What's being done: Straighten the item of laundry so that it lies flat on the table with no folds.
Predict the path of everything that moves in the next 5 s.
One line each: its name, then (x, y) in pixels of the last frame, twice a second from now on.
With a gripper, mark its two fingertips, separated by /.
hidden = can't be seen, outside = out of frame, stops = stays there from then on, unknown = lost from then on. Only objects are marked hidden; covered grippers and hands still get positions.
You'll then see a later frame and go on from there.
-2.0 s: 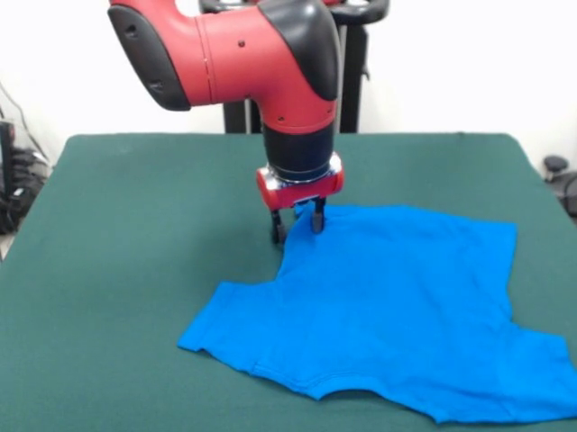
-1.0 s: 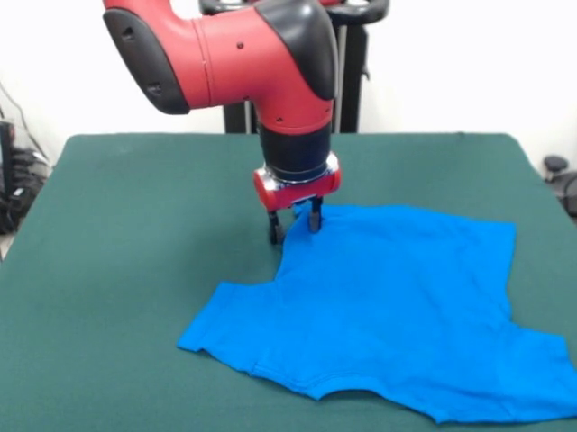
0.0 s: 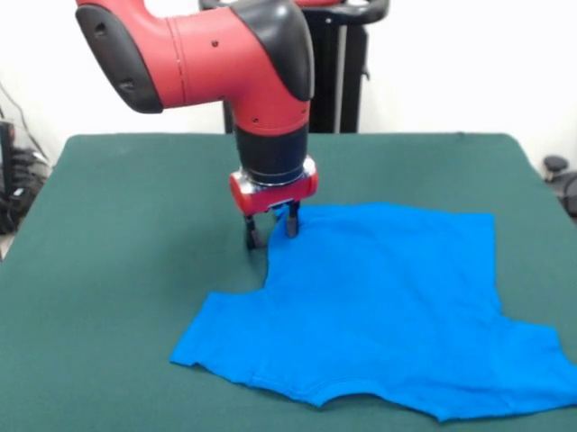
blue t-shirt: (376, 313) (353, 312) (329, 311) (298, 304) stops
gripper: (290, 238)/(262, 247) (255, 248)/(226, 256) (227, 255)/(196, 261) (189, 227)/(156, 231) (170, 169)/(133, 169) (178, 160)/(141, 160) (186, 159)/(150, 159) (203, 169)/(168, 171) (216, 177)/(182, 180) (221, 182)/(188, 186) (242, 198)/(211, 203)

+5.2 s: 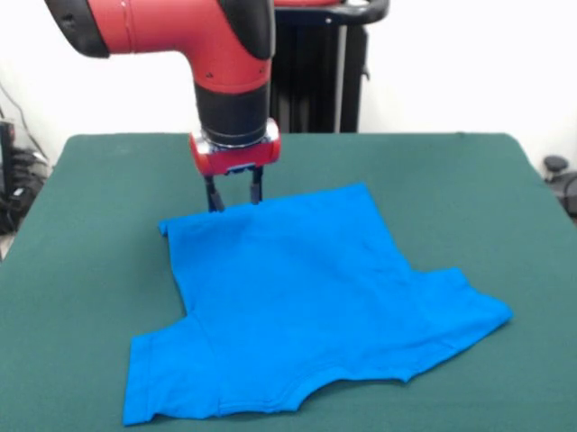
gripper: (254, 204)/(224, 210) (263, 208)/(235, 216) (259, 212)/(230, 218) (242, 214)/(212, 220) (239, 219)/(210, 225) (240, 221)/(212, 228) (239, 221)/(211, 228) (239, 221)/(210, 227) (228, 217)/(200, 224) (194, 200)/(166, 204) (172, 182)/(145, 184)

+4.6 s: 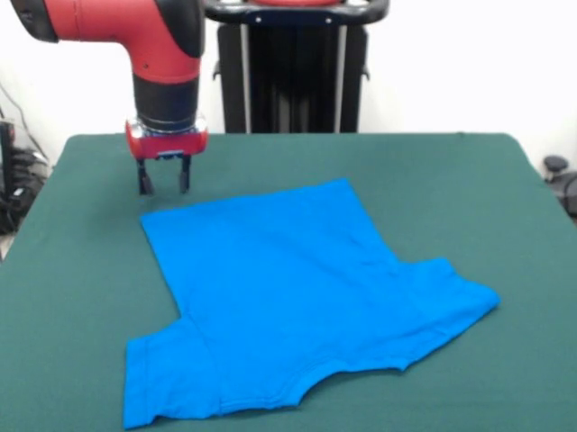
gripper: (181, 191)/(153, 194) (173, 180)/(146, 182) (172, 158)/(143, 158) (174, 150)/(144, 150) (191, 167)/(160, 168) (214, 178)/(183, 181) (255, 196)/(223, 199) (303, 213)/(269, 217) (346, 231)/(311, 236) (379, 244)/(345, 250) (417, 261)/(384, 268)

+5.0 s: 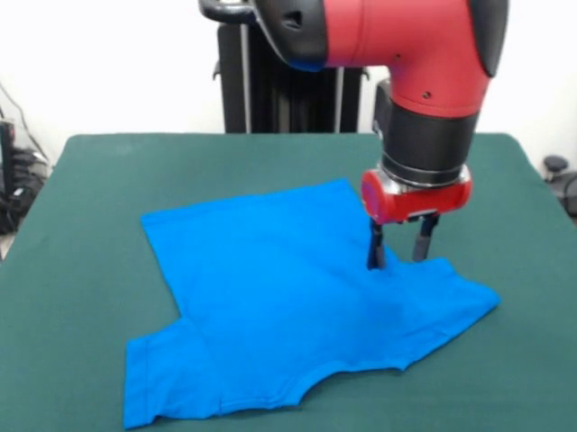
gripper: (419, 262)/(387, 269) (474, 275)/(440, 282) (483, 288)/(444, 294) (451, 291)/(410, 295) (440, 291)/(399, 295) (437, 294)/(398, 297) (434, 300)/(396, 304) (457, 297)/(419, 302) (498, 295)/(463, 300) (492, 304)/(457, 309) (483, 309)/(448, 313)

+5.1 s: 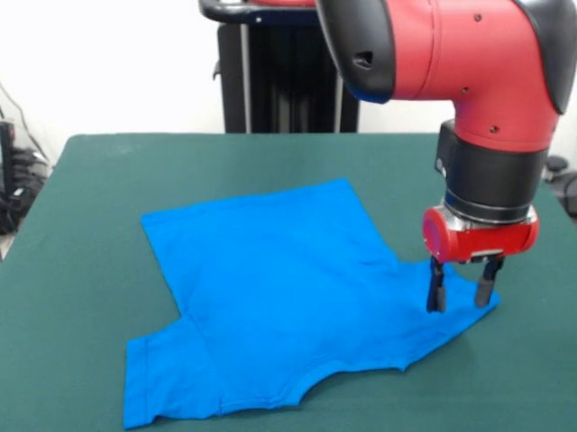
gripper: (484, 309)/(449, 313) (477, 311)/(442, 315) (484, 316)/(449, 320) (487, 320)/(454, 324) (486, 323)/(452, 327) (489, 325)/(454, 328) (489, 327)/(455, 328) (491, 329)/(456, 330) (493, 328)/(457, 328) (504, 329)/(468, 329) (505, 331)/(469, 331)

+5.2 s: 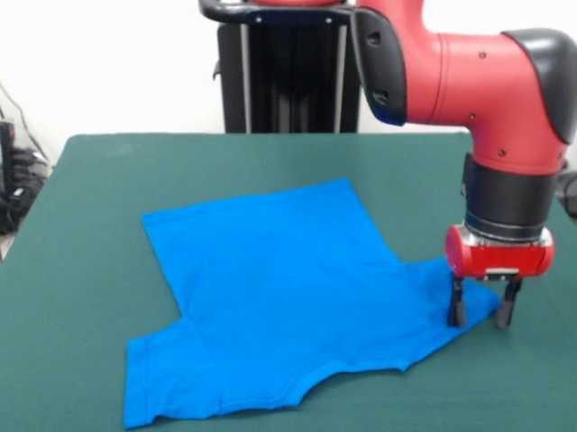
gripper: (504, 329)/(468, 329) (528, 309)/(489, 308) (536, 283)/(492, 282) (484, 280)/(443, 278) (476, 281)/(436, 279) (476, 292)/(437, 290) (471, 300)/(434, 299) stops

